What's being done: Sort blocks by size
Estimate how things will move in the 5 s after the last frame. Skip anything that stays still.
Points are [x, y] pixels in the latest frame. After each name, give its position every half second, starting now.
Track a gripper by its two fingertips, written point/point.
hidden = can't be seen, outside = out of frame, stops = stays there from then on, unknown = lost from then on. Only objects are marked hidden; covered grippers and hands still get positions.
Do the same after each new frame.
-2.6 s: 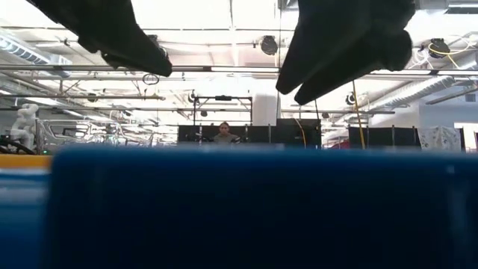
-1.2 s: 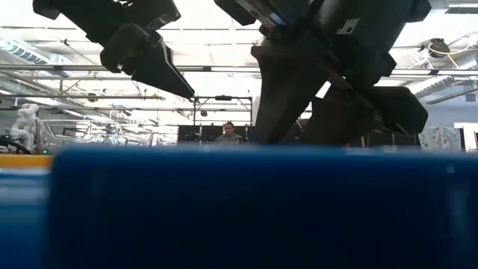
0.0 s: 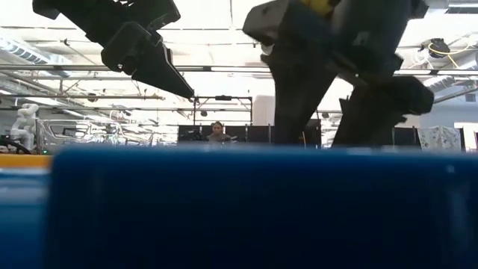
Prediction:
blue rounded toy brick: hidden hidden hidden [226, 118] [213, 90] [204, 76] [194, 76] [180, 89] [167, 101] [142, 113] [118, 126]
robot's left gripper: [193, 96]/[192, 97] [193, 96]/[191, 97] [192, 97]/[188, 96] [202, 88]/[190, 80] [223, 84]/[202, 78] [215, 78]/[199, 71] [223, 71]/[213, 65] [203, 92]/[207, 90] [164, 102]/[171, 103] [125, 117]/[133, 118] [107, 130]/[118, 131]
robot's right gripper: [280, 158]/[329, 170] [279, 179]/[311, 183] [281, 173]/[293, 173] [233, 120]/[245, 122] [212, 95]/[225, 99] [204, 78]/[218, 83] [227, 81]/[253, 95] [293, 123]/[305, 115] [254, 139]/[264, 138] [234, 128]/[242, 132] [228, 122]/[235, 128]

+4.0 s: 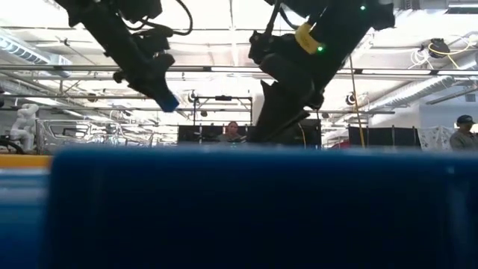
blue rounded toy brick: [167, 101] [142, 113] [118, 126] hidden hidden hidden hidden hidden hidden hidden hidden
robot's left gripper: [164, 102]/[171, 103] [125, 117]/[133, 118] [107, 130]/[118, 131] [124, 122]/[139, 119] [152, 85]/[155, 72] [153, 44]/[121, 17] [161, 76]/[140, 61] [159, 79]/[139, 64] [159, 80]/[140, 64] [164, 79]/[155, 65] [161, 87]/[148, 70]
robot's right gripper: [254, 139]/[264, 138] [234, 128]/[242, 132] [228, 122]/[235, 128] [223, 103]/[225, 117] [223, 66]/[213, 86] [240, 37]/[221, 68] [135, 36]/[132, 83] [131, 144]/[120, 167] [279, 135]/[262, 139] [292, 142]/[265, 138] [290, 200]/[248, 185]

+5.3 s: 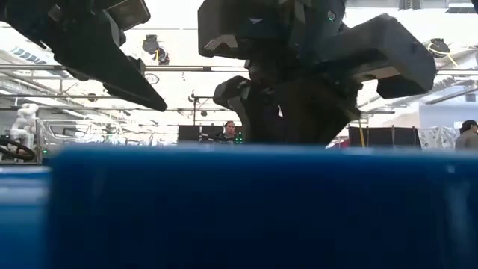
yellow toy brick: hidden hidden [182, 122] [173, 113] [176, 114] [167, 110] [134, 102] [114, 109] hidden hidden hidden
robot's left gripper: [166, 109]/[153, 96] [166, 107]/[146, 93] [172, 130]/[161, 130] [181, 117]/[173, 116] [179, 118]/[175, 118] [163, 109]/[168, 109] [124, 99]/[134, 99] [110, 110]/[120, 112] [99, 115]/[117, 118] [101, 113]/[119, 118] [122, 101]/[138, 103]
robot's right gripper: [272, 193]/[254, 186] [220, 170]/[219, 163] [190, 128]/[193, 125] [178, 120]/[183, 118] [194, 131]/[199, 127] [231, 147]/[237, 142] [228, 143]/[234, 137] [239, 149]/[241, 140] [244, 153]/[246, 144] [268, 159]/[266, 148] [290, 126]/[288, 117]

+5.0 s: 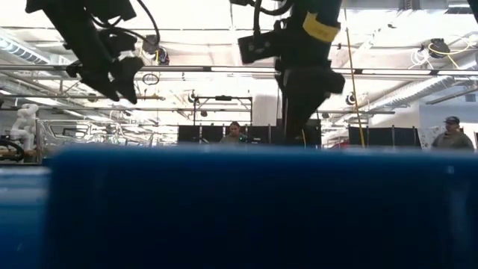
robot's left gripper: [120, 102]/[136, 104] [145, 84]/[160, 86] [152, 76]/[166, 80] [161, 75]/[174, 76] [158, 79]/[171, 81] [158, 79]/[171, 81] [176, 82]/[183, 81] [191, 80]/[187, 71] [174, 88]/[147, 74] [162, 137]/[135, 130] [164, 136]/[140, 129]
robot's right gripper: [290, 131]/[287, 121] [311, 104]/[312, 100] [319, 134]/[326, 134] [330, 162]/[338, 159] [326, 162]/[336, 159] [330, 161]/[338, 159] [311, 156]/[310, 154] [279, 94]/[269, 105] outside/[273, 9] outside/[237, 23] outside/[211, 65]

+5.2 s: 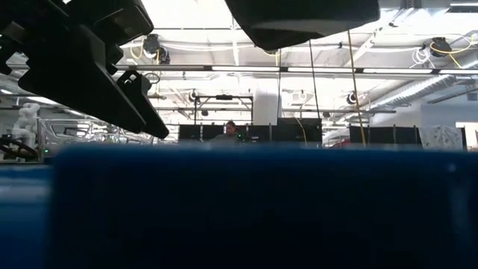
blue narrow studded brick: [226, 231] [225, 231] [223, 226] [215, 196] [215, 183] [217, 183] [204, 165] [181, 135] [169, 126] [158, 107] [137, 100]
robot's left gripper: [164, 136]/[140, 129] [164, 136]/[139, 131] [171, 137]/[148, 134] [168, 141]/[145, 141] [167, 144]/[146, 145] [165, 143]/[146, 136] [173, 129]/[157, 114] [176, 129]/[162, 115] [183, 124]/[177, 118] [182, 104]/[182, 101] [128, 95]/[137, 95]
robot's right gripper: outside/[211, 40] [262, 32]/[251, 38] [374, 74]/[373, 74] [217, 157]/[217, 157] [244, 92]/[241, 96] [237, 172]/[231, 166] [229, 183]/[229, 180] [199, 143]/[202, 143] [184, 133]/[189, 133] [193, 114]/[200, 115] [200, 123]/[206, 122]

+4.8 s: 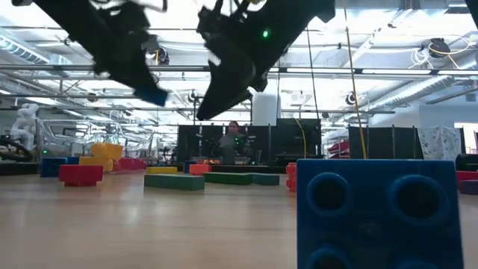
yellow toy brick: [107, 152] [107, 152] [107, 152] [108, 152] [108, 152] [108, 152] [115, 152] [119, 152] stops
blue narrow studded brick: [151, 95] [117, 107] [100, 133] [96, 148] [93, 149] [92, 150] [98, 152] stops
robot's left gripper: [153, 94]/[159, 93] [108, 106]/[119, 108] [94, 119]/[107, 122] [117, 120]/[128, 121] [160, 135]/[167, 137] [163, 149]/[164, 151] [160, 159]/[159, 162] [170, 157]/[167, 160] [168, 158]/[165, 161] [164, 163]/[157, 167] [159, 163]/[151, 167]
robot's right gripper: [200, 119]/[206, 118] [200, 122]/[205, 120] [203, 121]/[208, 119] [213, 118]/[217, 116] [225, 130]/[227, 129] stops

